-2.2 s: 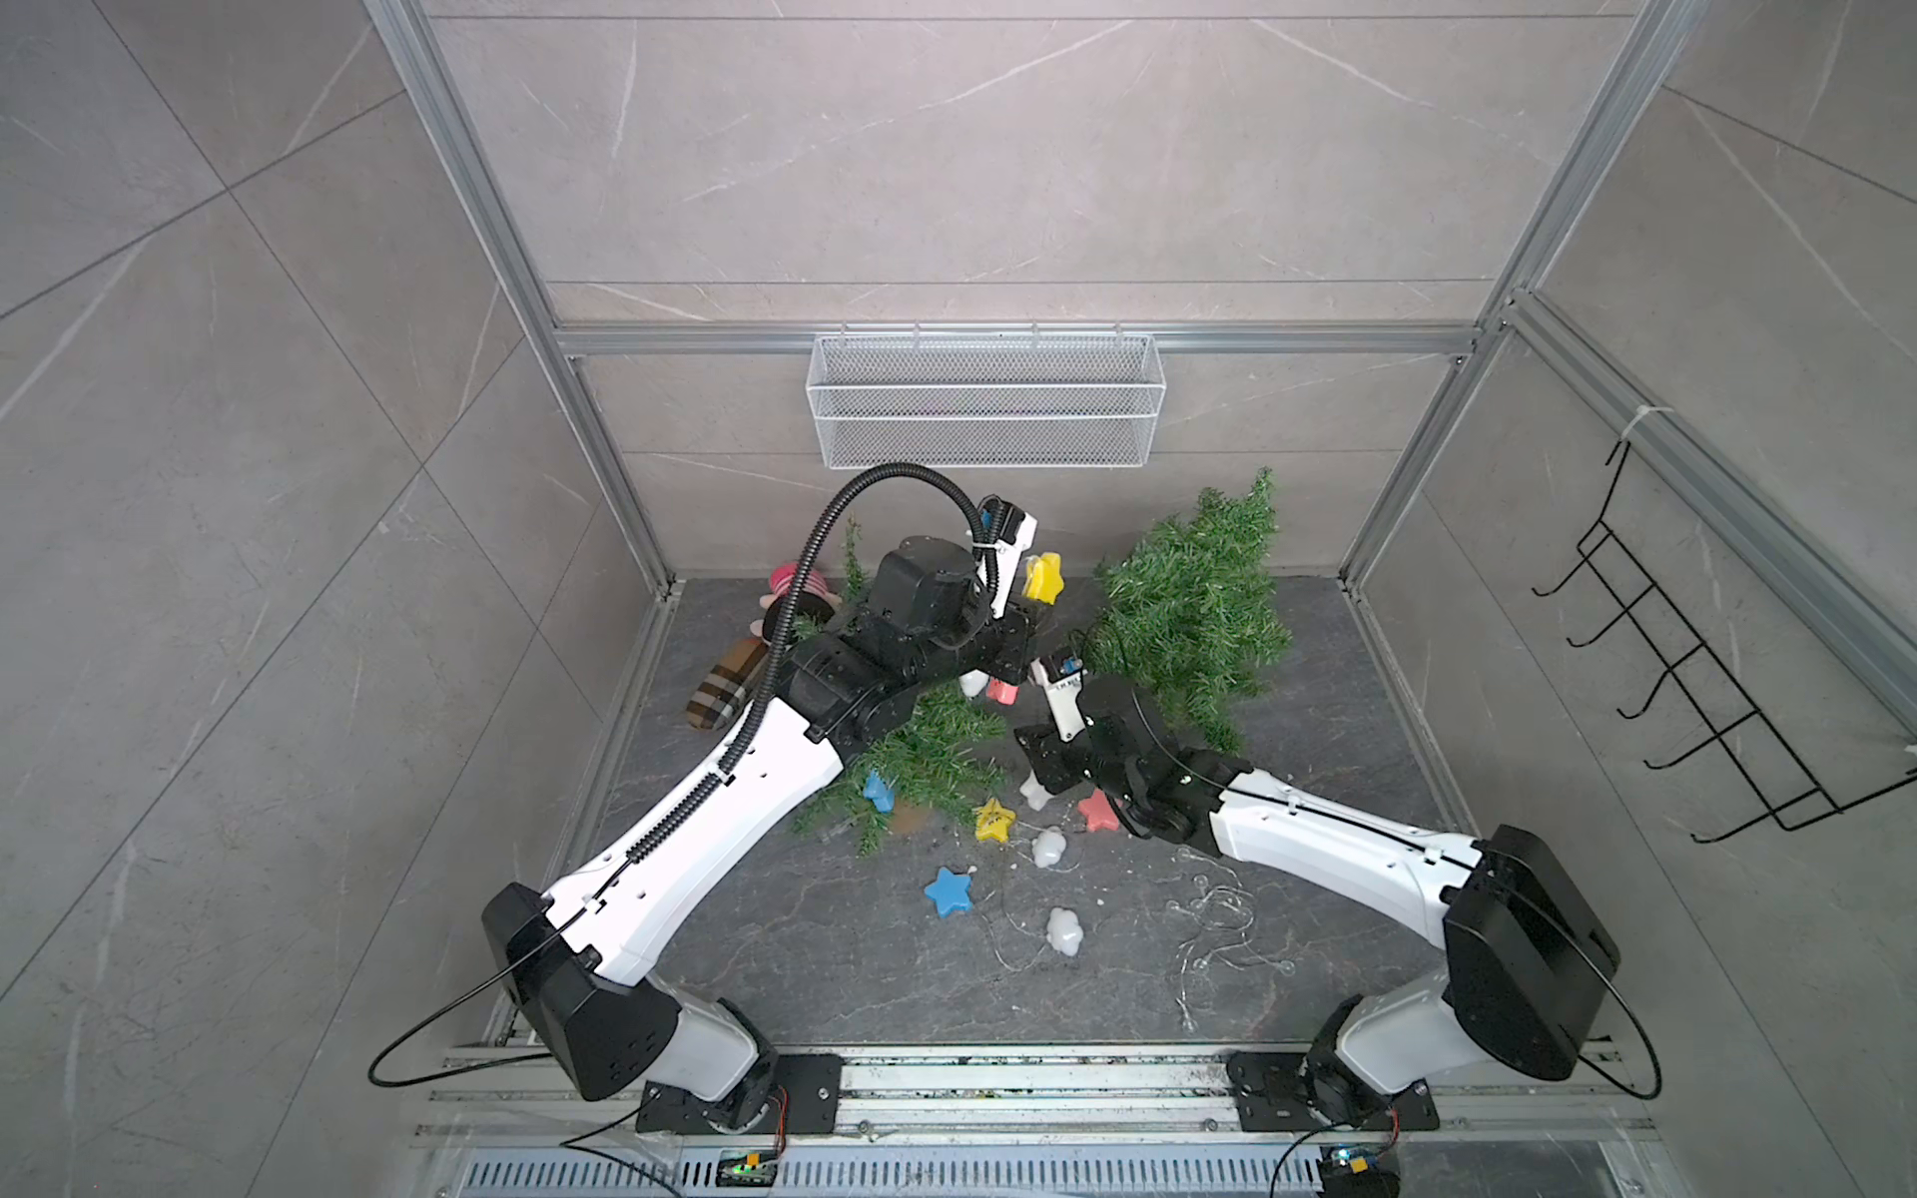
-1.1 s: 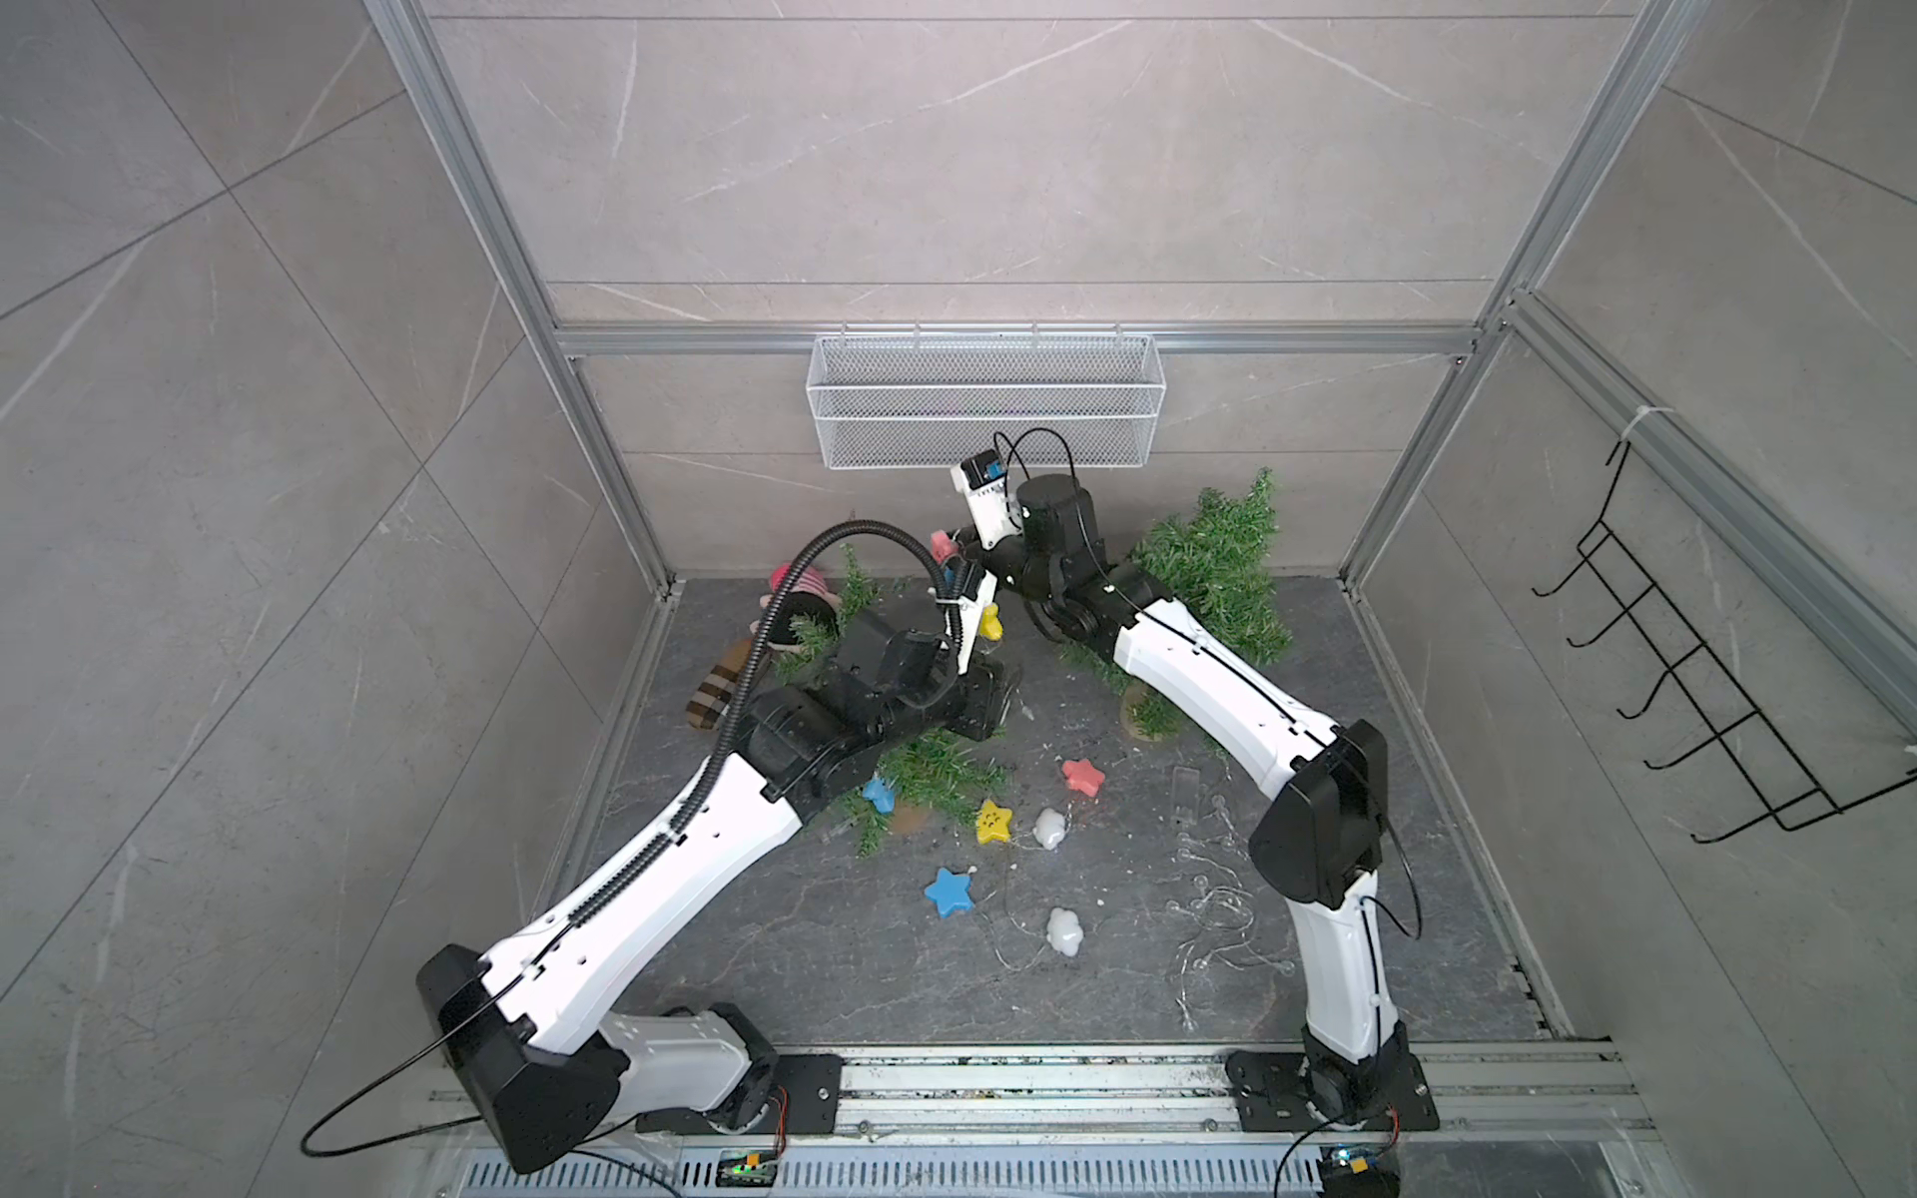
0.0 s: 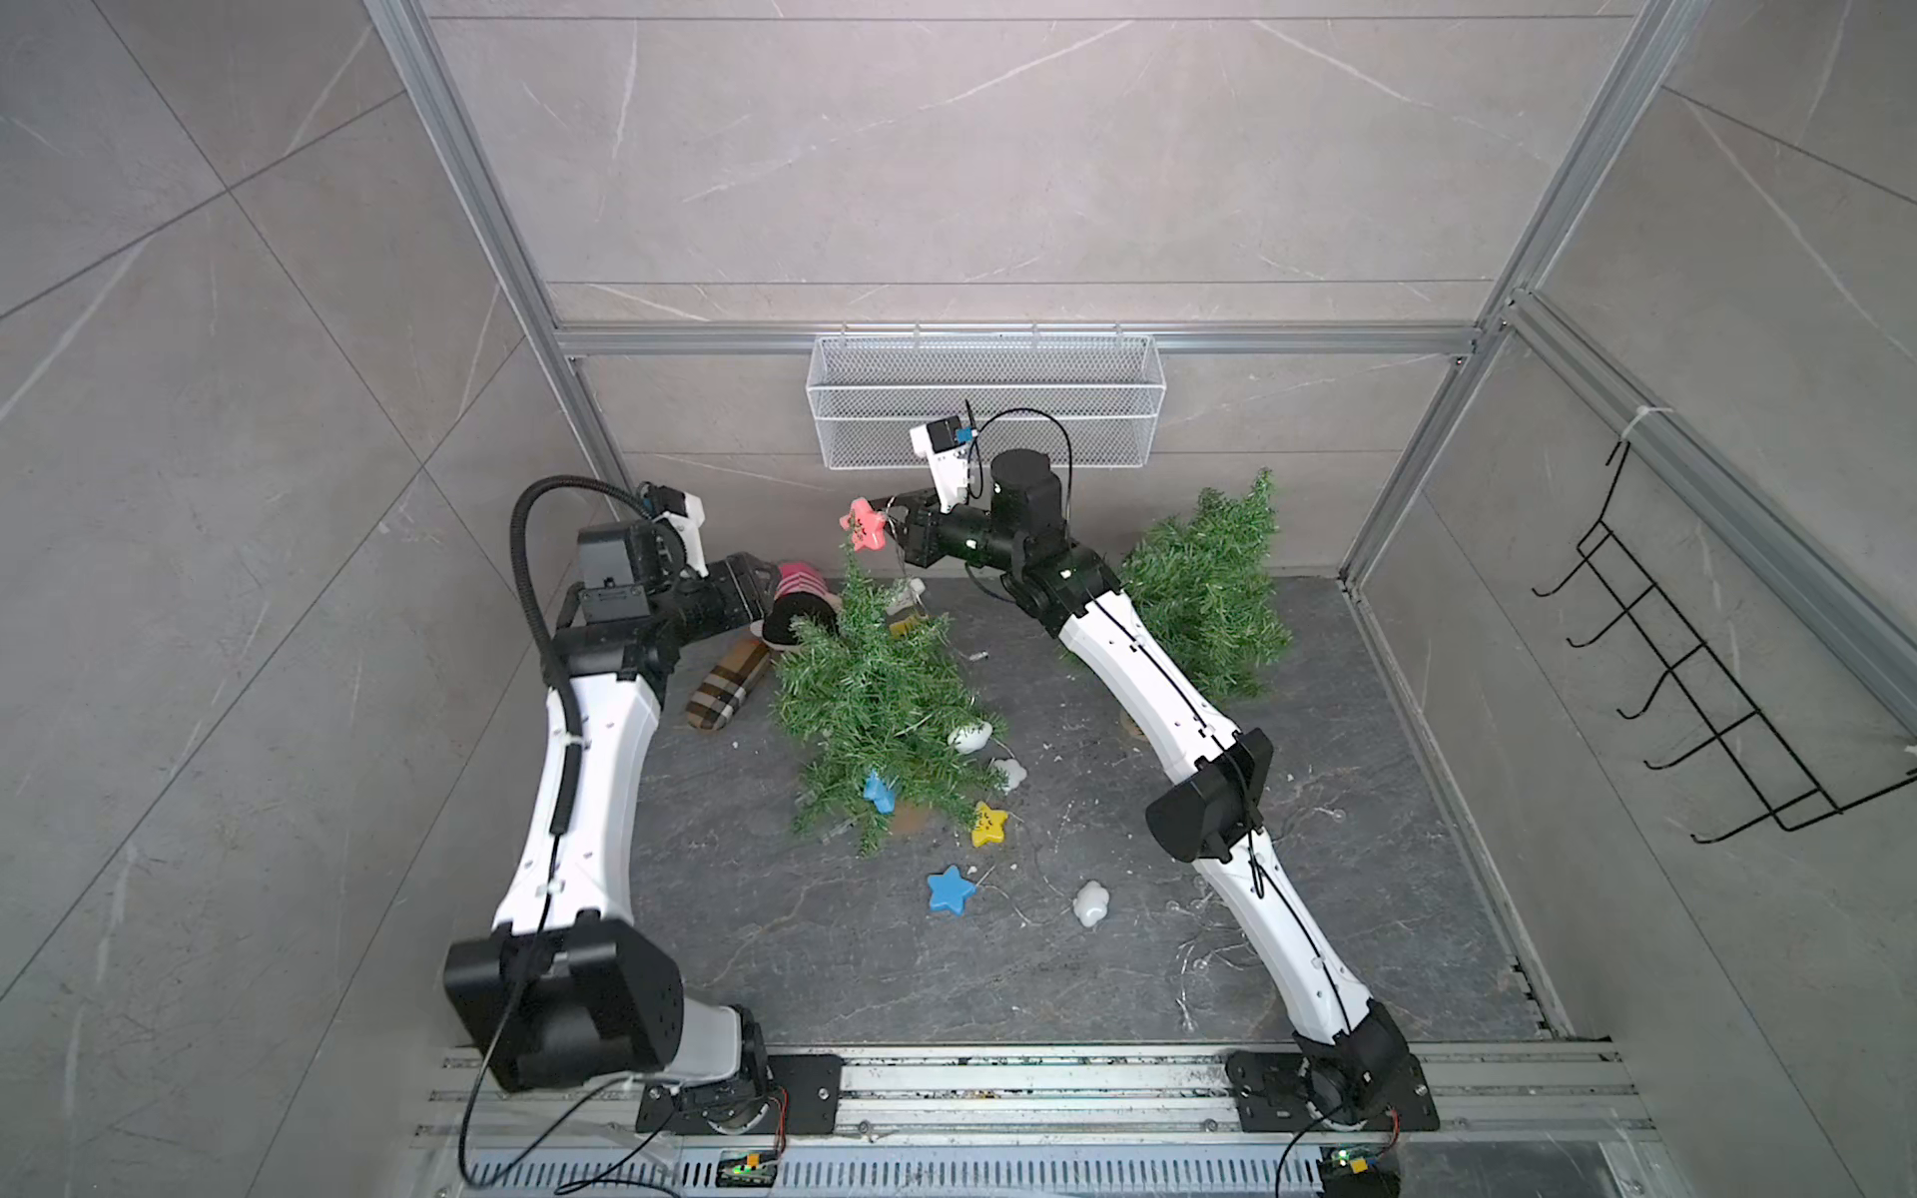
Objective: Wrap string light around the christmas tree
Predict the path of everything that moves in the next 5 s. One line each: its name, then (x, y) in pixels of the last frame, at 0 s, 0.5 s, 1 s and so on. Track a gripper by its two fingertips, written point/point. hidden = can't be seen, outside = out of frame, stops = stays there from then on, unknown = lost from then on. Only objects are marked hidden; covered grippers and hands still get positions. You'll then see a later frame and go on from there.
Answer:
robot's left gripper: (742, 588)/(781, 574) (847, 558)/(875, 557) (878, 557)/(903, 560) (895, 554)/(917, 559) (901, 539)/(924, 545) (906, 532)/(921, 534) (876, 557)/(894, 555) (845, 552)/(867, 549) (796, 565)/(827, 559) (745, 641)/(782, 631) (742, 665)/(781, 654)
robot's right gripper: (865, 507)/(867, 506) (858, 491)/(859, 491) (857, 487)/(857, 486) (855, 488)/(856, 487) (860, 483)/(861, 482) (862, 479)/(863, 479) (863, 504)/(873, 501) (908, 564)/(938, 556) (1009, 640)/(1044, 628) (1071, 866)/(1105, 847) (1009, 929)/(1039, 903)

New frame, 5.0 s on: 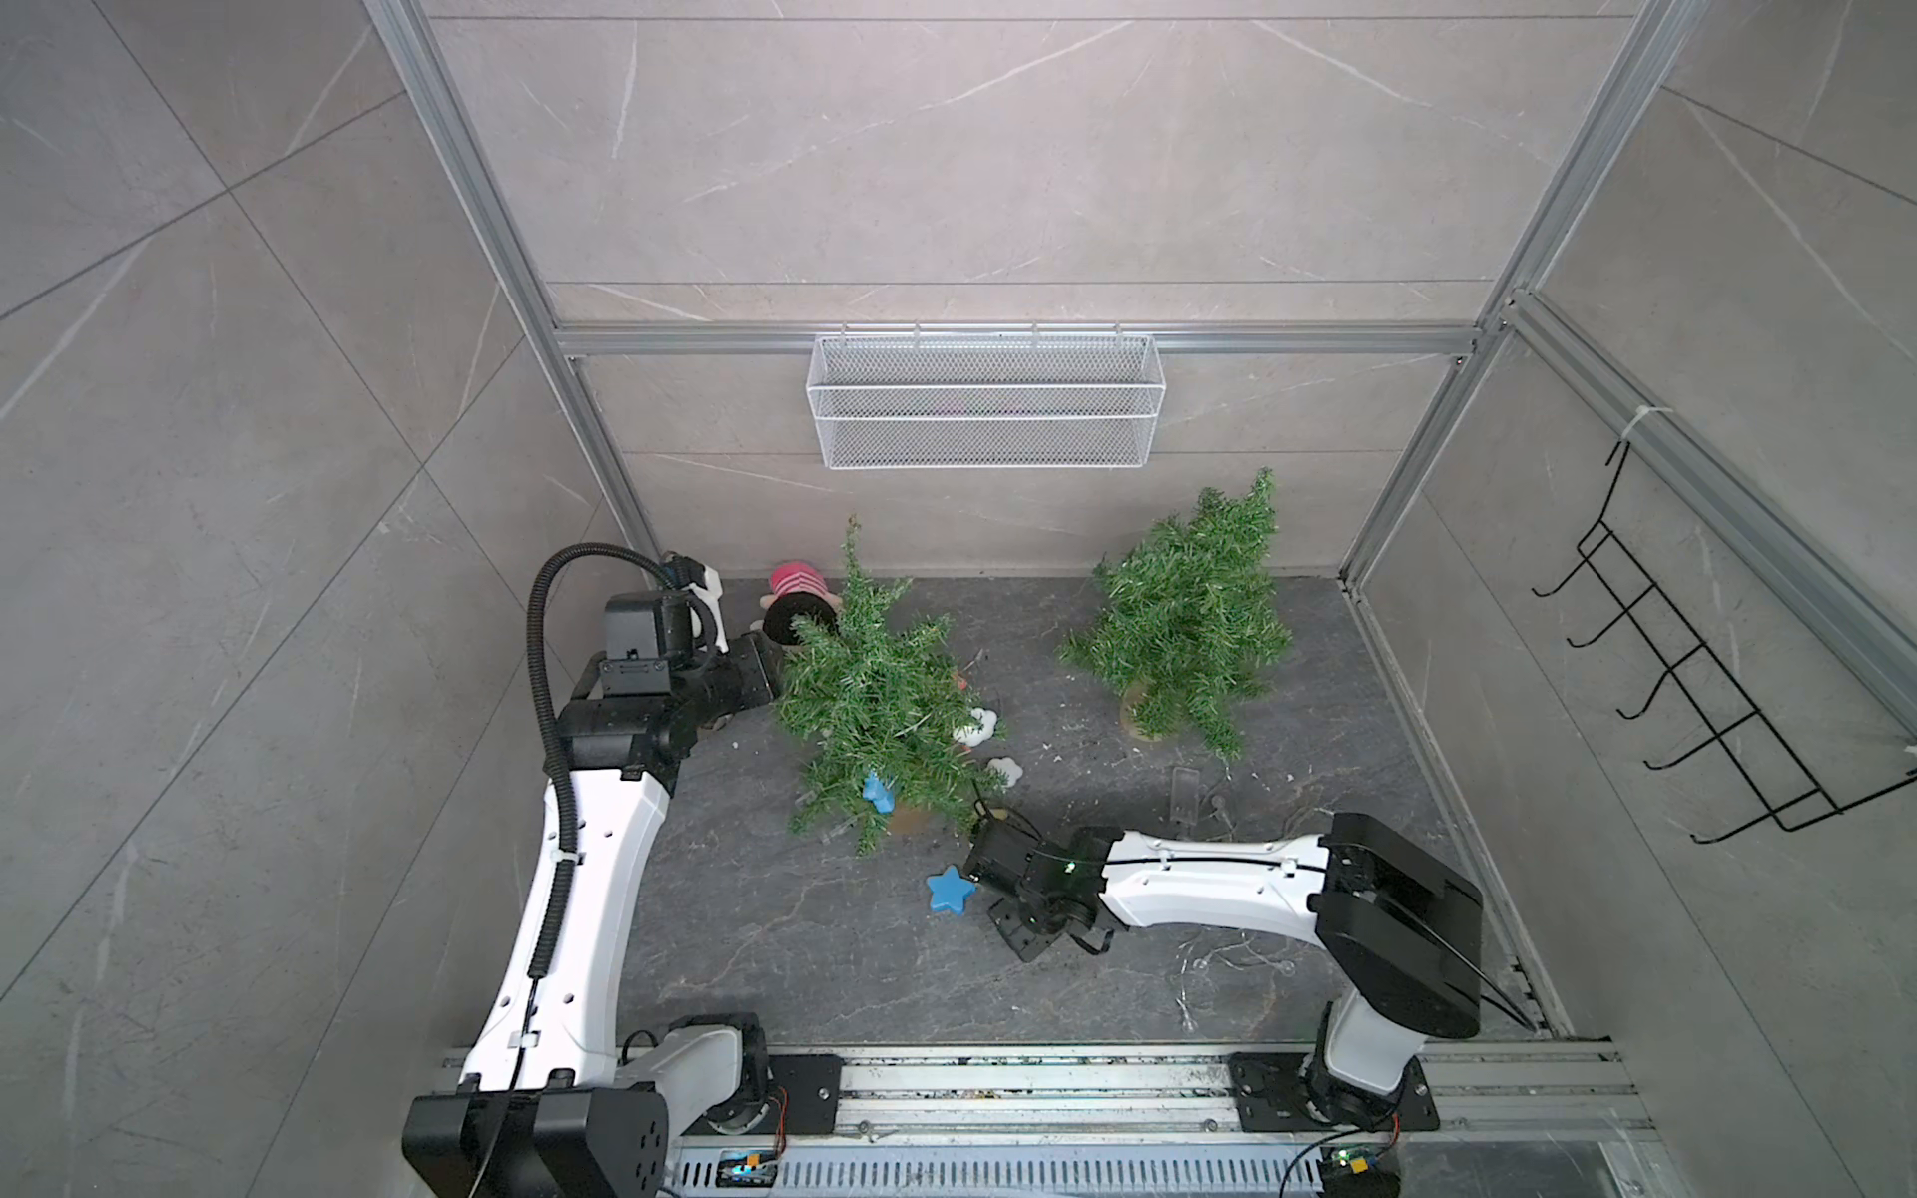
star and cloud string light: (962, 776) (968, 776) (985, 713) (948, 636) (928, 613) (924, 613) (917, 614) (873, 590) (829, 582) (794, 578) (779, 584)
robot's left gripper: (742, 665)/(781, 654) (733, 636)/(774, 626) (716, 532)/(757, 523) (799, 496)/(835, 497) (887, 525)/(916, 537) (935, 521)/(957, 534) (924, 504)/(934, 509) (862, 463)/(864, 463) (759, 382)/(761, 383) (715, 393)/(717, 393) (659, 390)/(661, 390)
robot's right gripper: (1009, 929)/(1039, 903) (1047, 879)/(1049, 878) (1040, 599)/(1042, 598) (961, 459)/(962, 459) (914, 430)/(916, 430) (894, 435)/(895, 435) (882, 435)/(883, 435) (866, 445)/(882, 442) (858, 478)/(890, 471) (887, 496)/(920, 489) (941, 559)/(974, 552)

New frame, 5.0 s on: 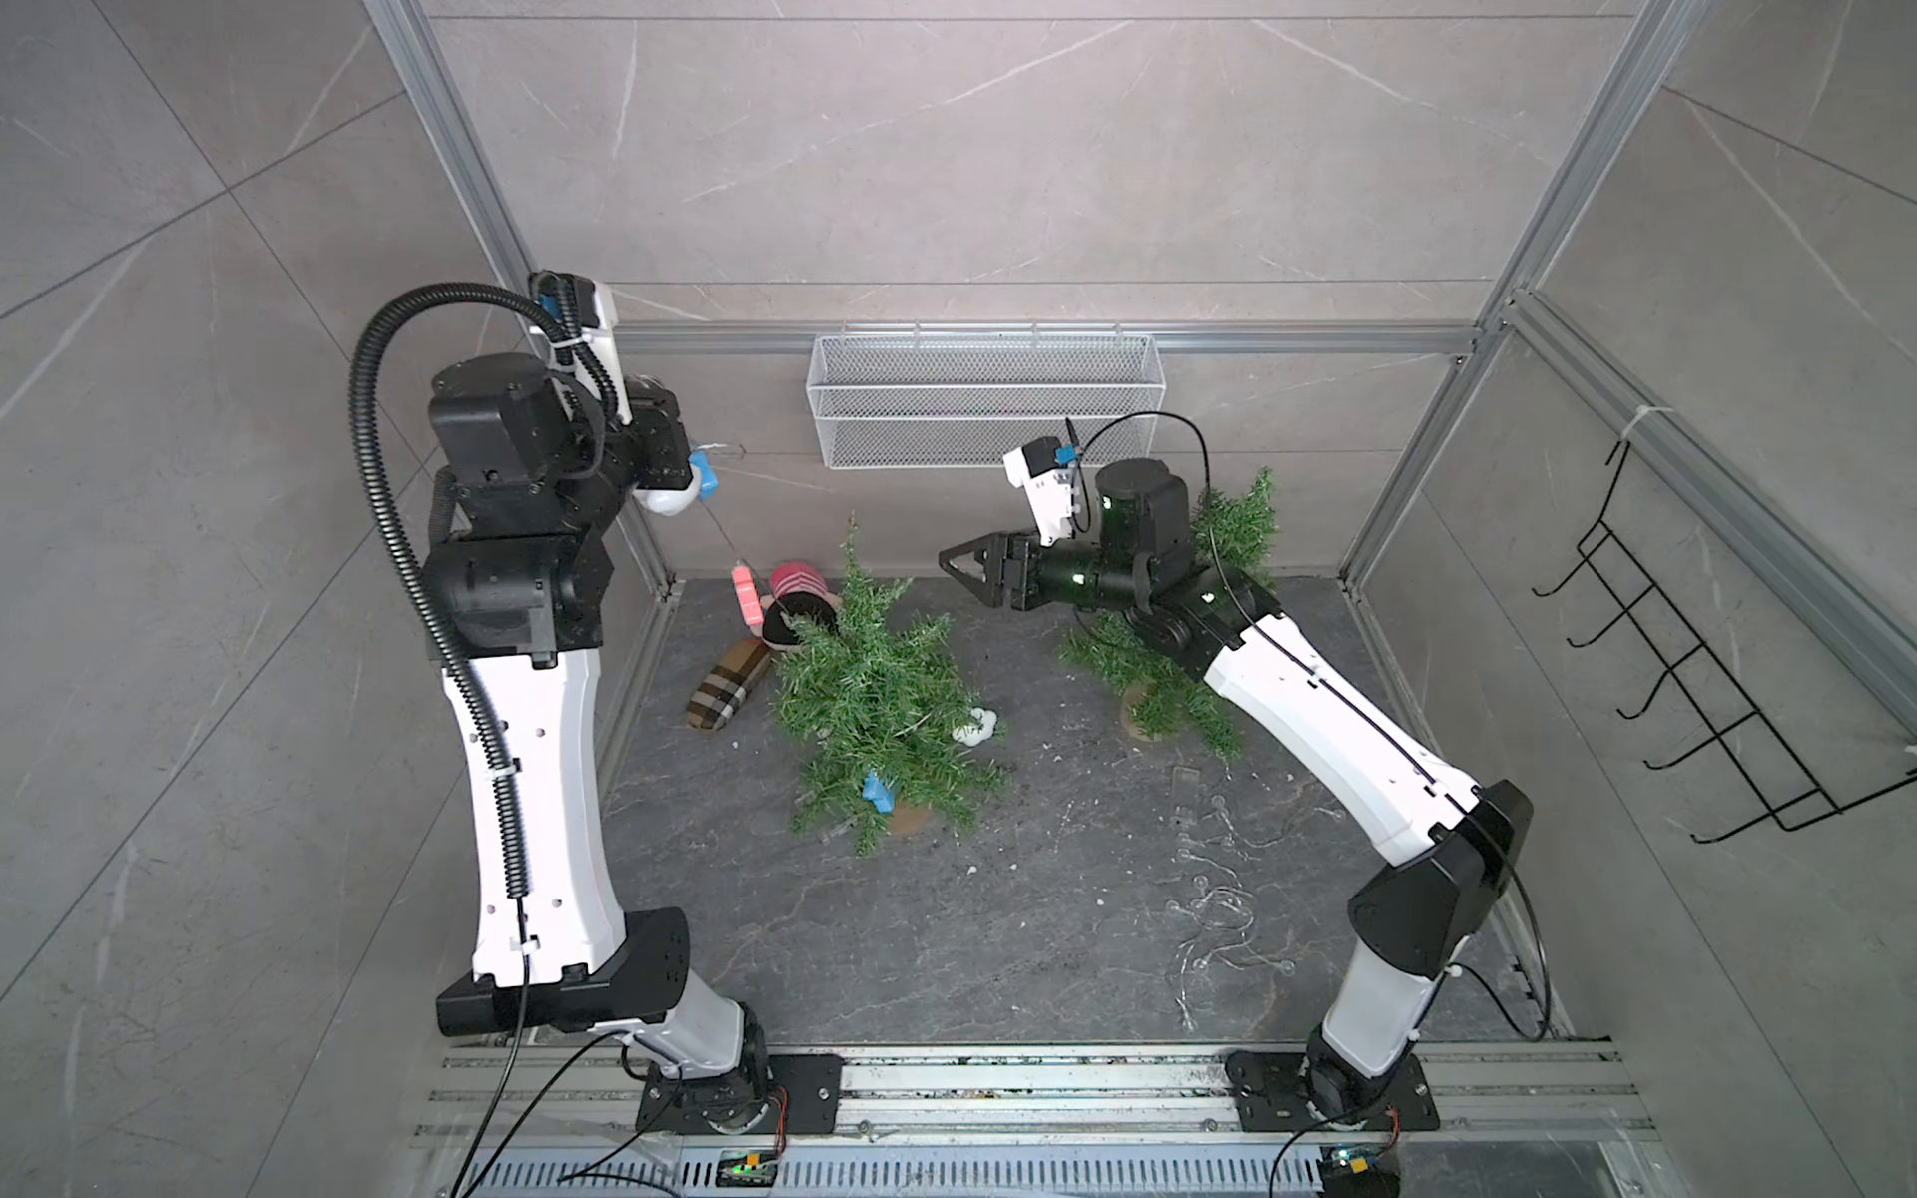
star and cloud string light: (779, 584) (782, 569) (872, 666) (949, 760) (943, 755) (938, 752) (938, 749) (936, 737) (917, 724) (901, 721) (896, 734)
robot's left gripper: (659, 390)/(661, 390) (682, 347)/(685, 347) (872, 531)/(875, 532) (967, 668)/(1002, 695) (830, 640)/(871, 652) (805, 662)/(837, 656) (809, 661)/(838, 653) (805, 656)/(843, 647) (799, 644)/(851, 657) (814, 625)/(862, 638) (804, 609)/(832, 615)
robot's right gripper: (941, 559)/(974, 552) (958, 607)/(992, 599) (971, 653)/(1008, 638) (988, 685)/(1027, 670) (990, 728)/(1025, 704) (904, 733)/(930, 712) (929, 715)/(930, 714) (903, 637)/(904, 635) (845, 603)/(846, 602) (831, 613)/(831, 612) (822, 652)/(822, 651)

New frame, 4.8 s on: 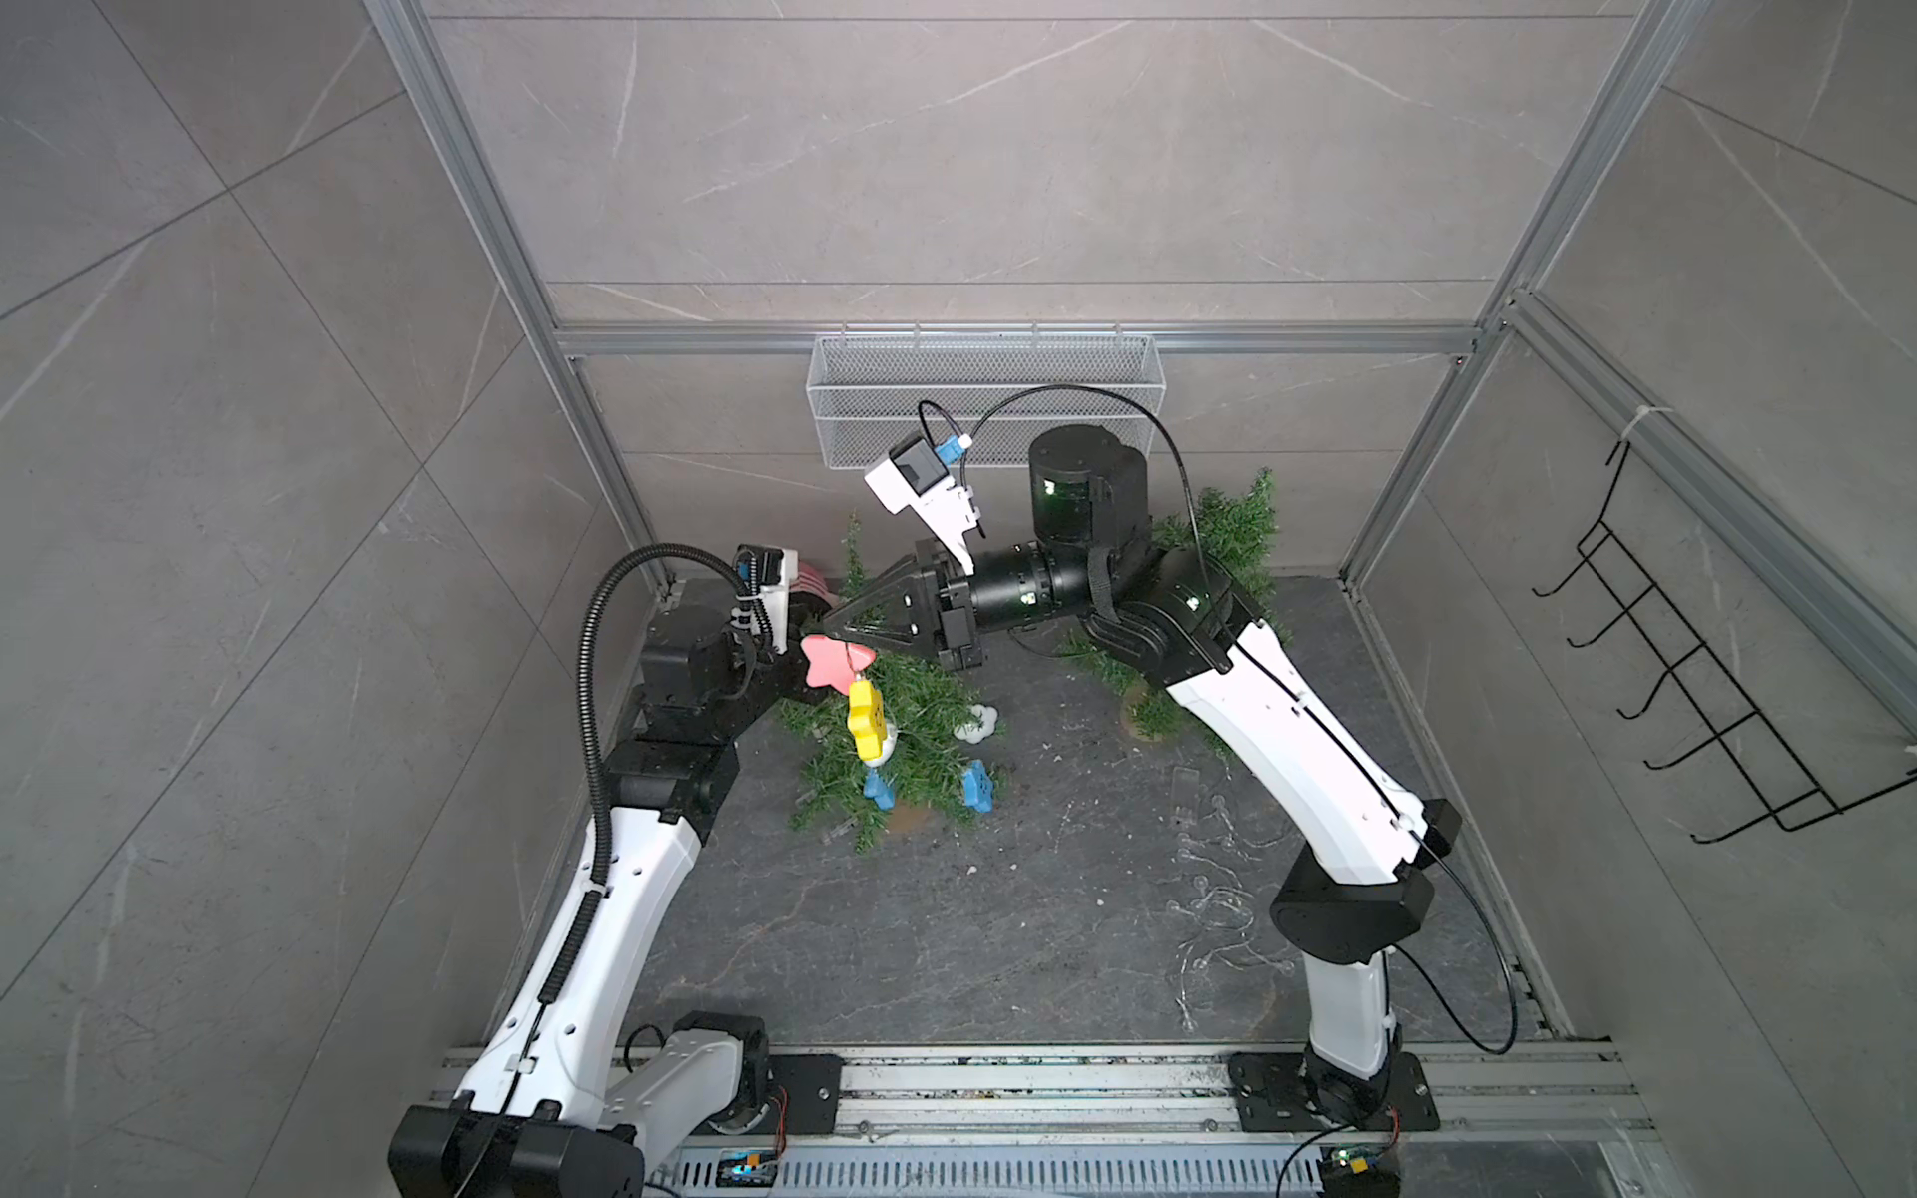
star and cloud string light: (896, 728) (896, 743) (910, 771) (923, 779) (931, 788) stops
robot's left gripper: (805, 610)/(849, 620) (784, 589)/(797, 591) (731, 609)/(744, 611) (774, 671)/(799, 674) (807, 697)/(832, 701) (849, 730)/(873, 738) (870, 776)/(894, 786) (877, 796)/(901, 807) (885, 809)/(909, 821) (950, 839)/(987, 876) (953, 818)/(981, 846)
robot's right gripper: (824, 630)/(824, 628) (834, 667)/(834, 665) (870, 724)/(870, 723) (909, 700)/(910, 699) (976, 763)/(1003, 751) (979, 834)/(1010, 835) (947, 851)/(968, 855) (951, 872)/(976, 875) (968, 857)/(971, 857) (983, 833)/(985, 833) (970, 819)/(971, 820)

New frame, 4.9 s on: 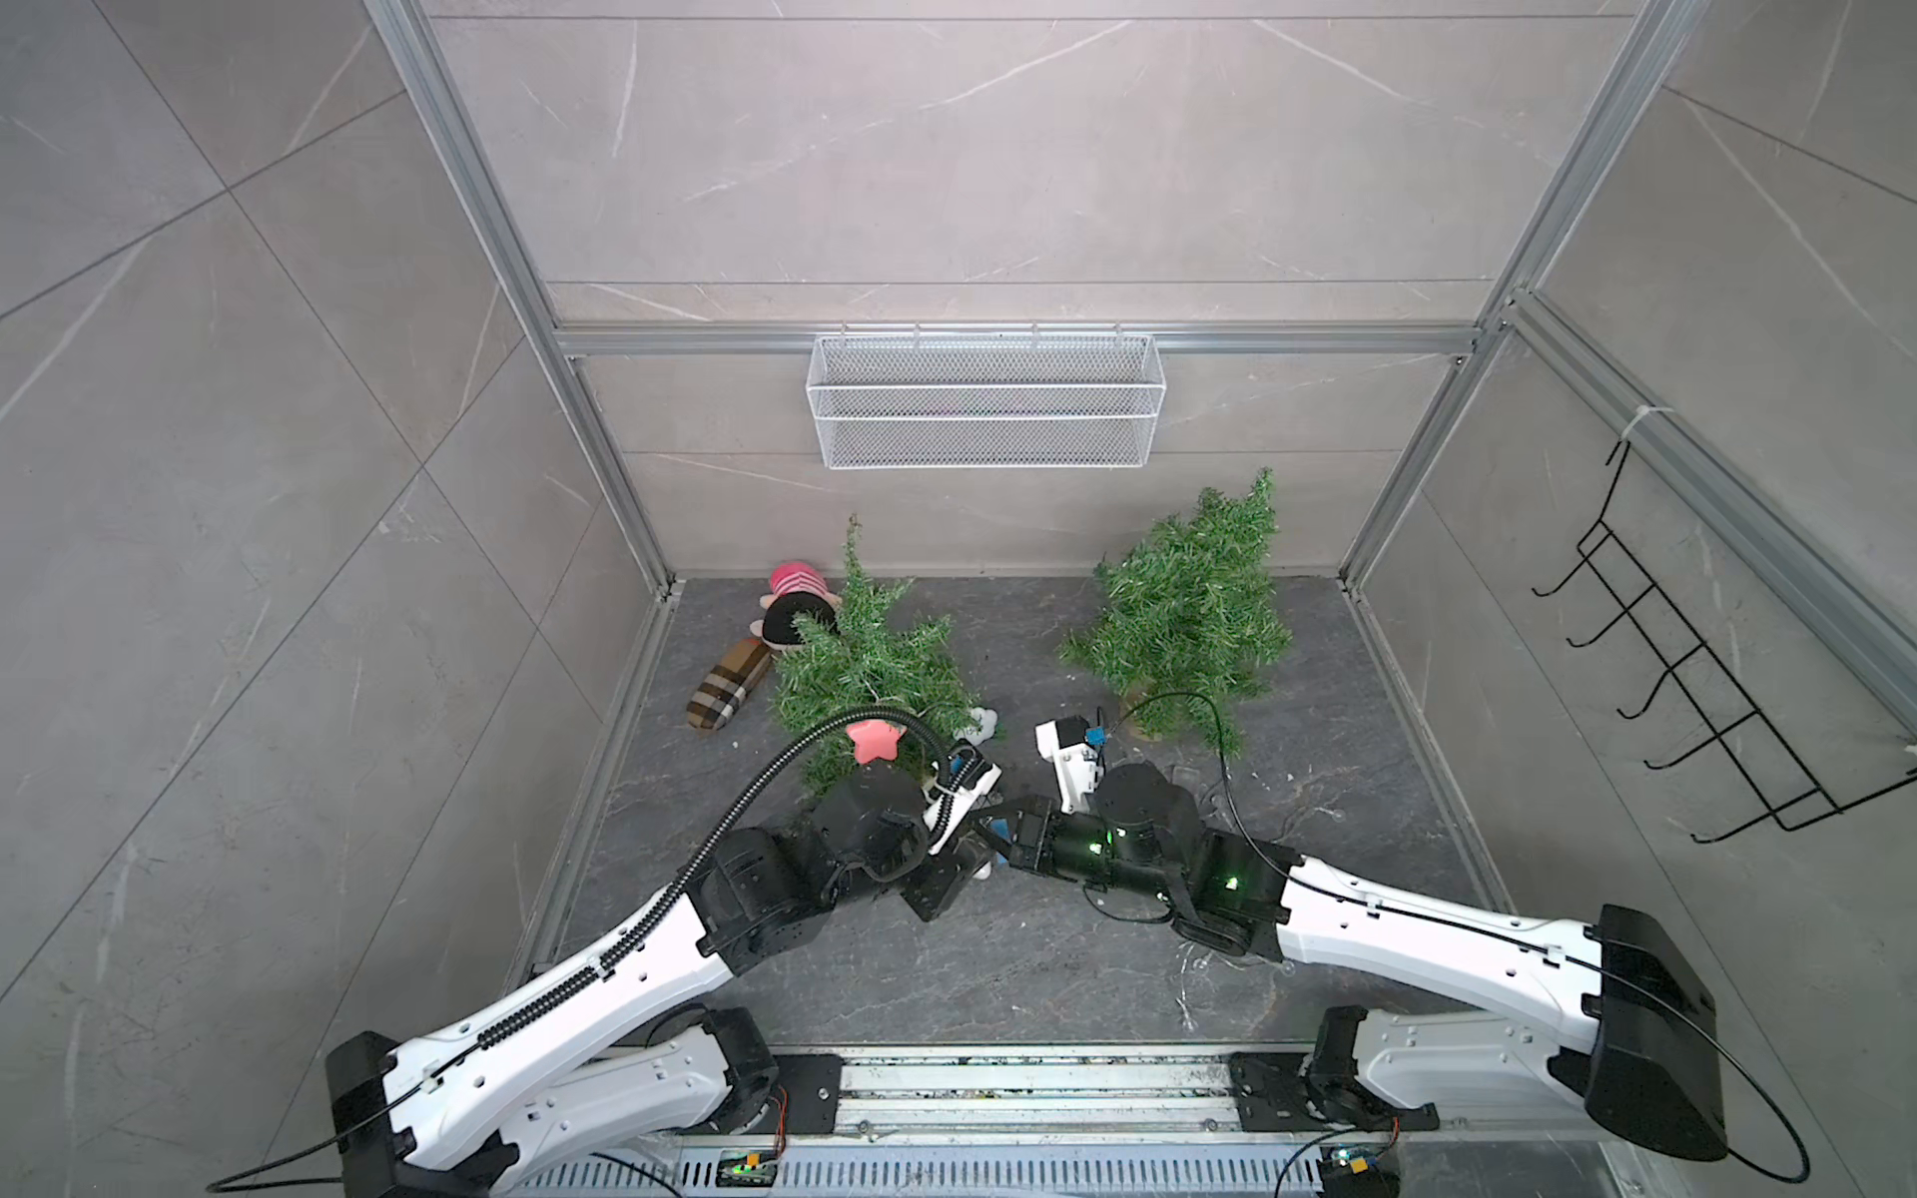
star and cloud string light: (940, 797) (940, 791) (940, 786) (937, 776) (936, 770) (936, 770) (937, 771) (943, 772) (946, 773) (932, 729) (916, 685)
robot's left gripper: (957, 819)/(989, 850) (964, 825)/(977, 837) (965, 819)/(981, 835) (957, 801)/(959, 802) (978, 751)/(979, 752) (988, 758)/(989, 759) (994, 759)/(995, 761) (1001, 760)/(1002, 762) (987, 752)/(988, 754) (955, 759)/(956, 760) (892, 687)/(912, 697)
robot's right gripper: (970, 819)/(971, 820) (965, 813)/(966, 813) (959, 806)/(960, 806) (960, 796)/(972, 801) (1000, 842)/(1022, 828) (966, 801)/(987, 785) (952, 767)/(974, 749) (946, 737)/(965, 723) (1006, 716)/(1008, 716) (1015, 596)/(1017, 595) (864, 481)/(866, 480)

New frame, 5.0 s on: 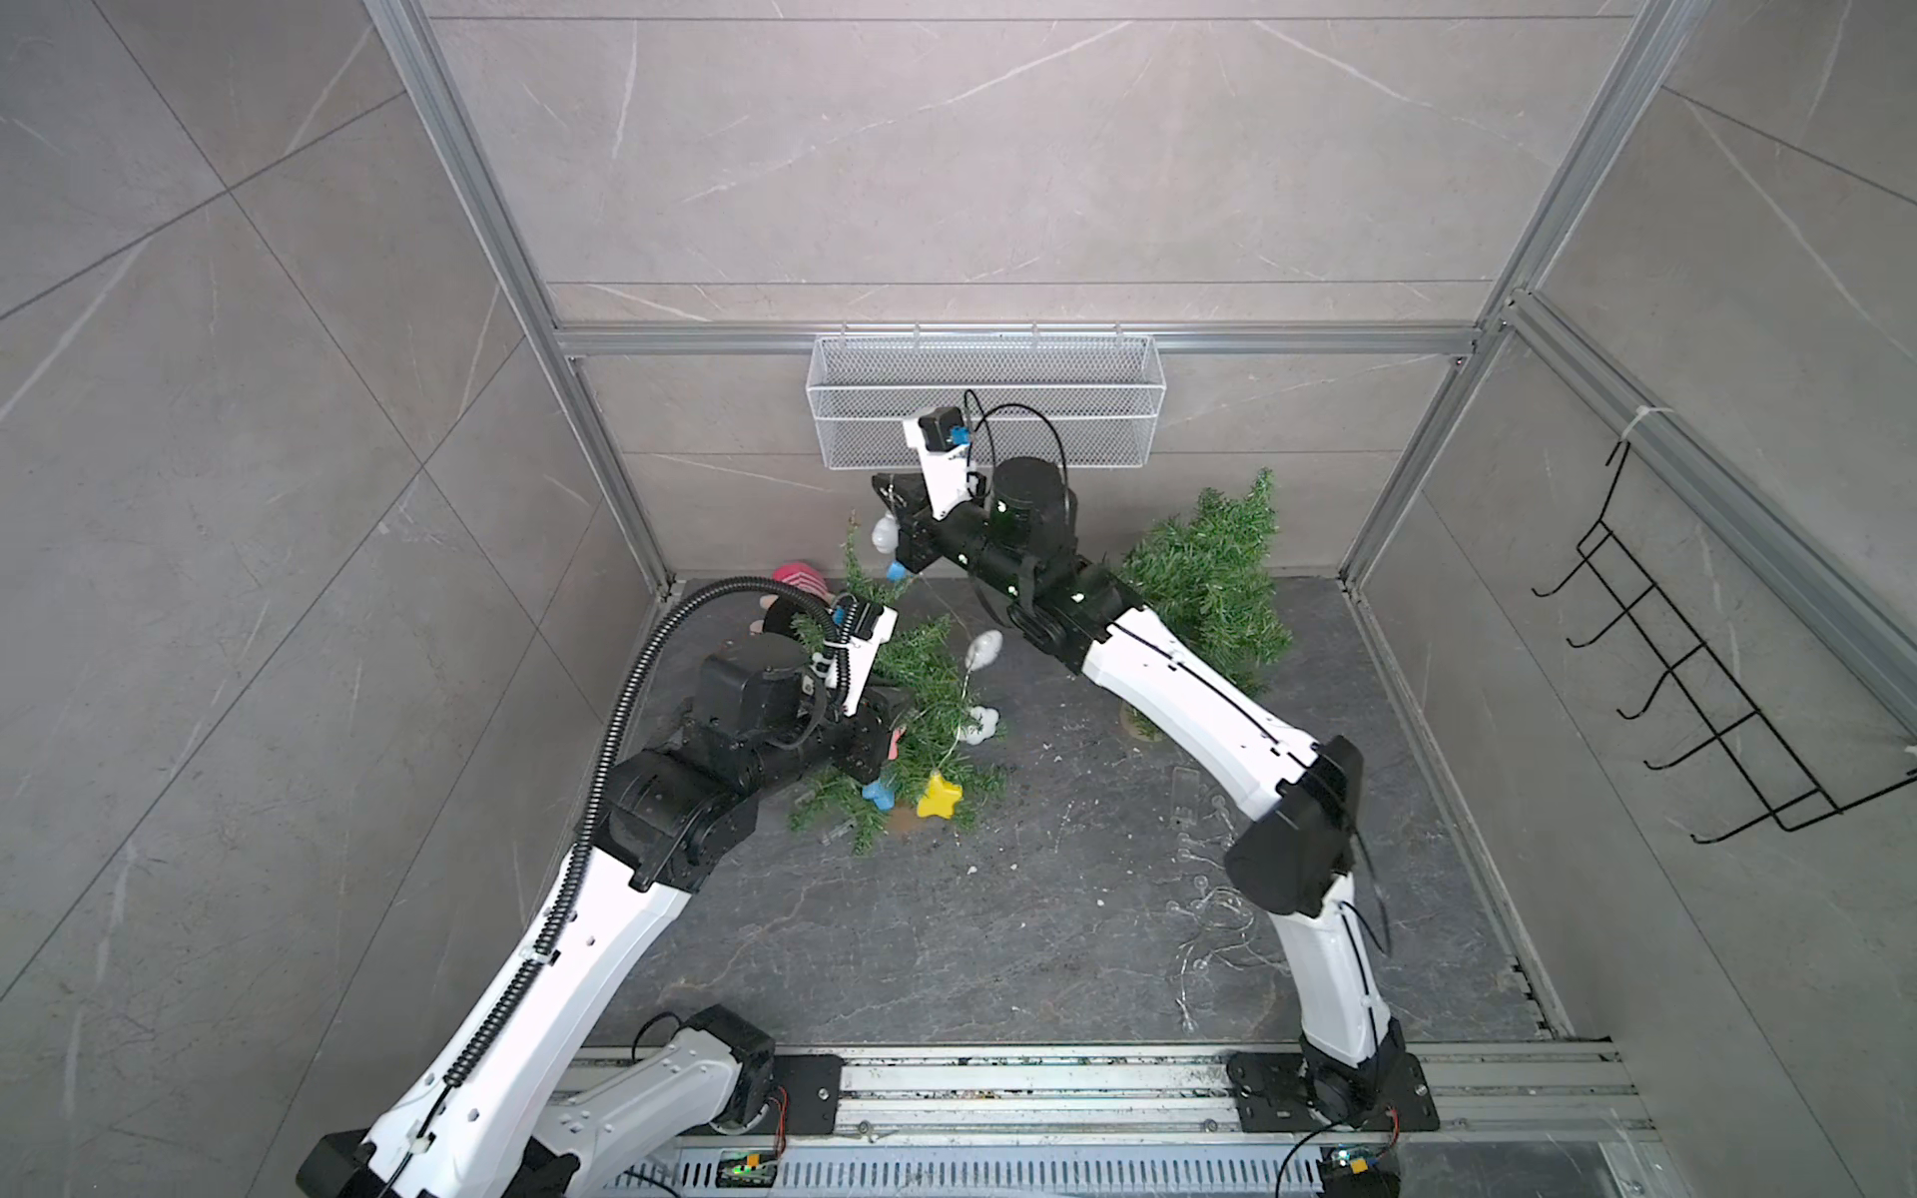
star and cloud string light: (917, 683) (914, 710) (931, 728) (929, 725) (929, 724) (924, 718) (899, 699) (875, 680) (842, 662) stops
small christmas tree with ornaments: (887, 713) (887, 713) (902, 713) (908, 710) (908, 709) (905, 700) (876, 683) (848, 665) (815, 647) stops
robot's left gripper: (896, 689)/(915, 699) (776, 660)/(811, 664) (763, 650)/(797, 649) (788, 660)/(829, 662) (850, 636)/(898, 648) (902, 601)/(922, 608) (913, 597)/(923, 601) (833, 573)/(843, 575) (791, 581)/(833, 585) (761, 594)/(814, 595) (919, 649)/(974, 672)
robot's right gripper: (874, 481)/(876, 480) (815, 549)/(823, 542) (840, 571)/(863, 546) (880, 536)/(908, 516) (985, 557)/(1017, 545) (1060, 777)/(1087, 772) (952, 831)/(972, 831) (867, 793)/(883, 794) (839, 797)/(857, 798) (882, 819)/(908, 821) (1005, 762)/(1041, 750)

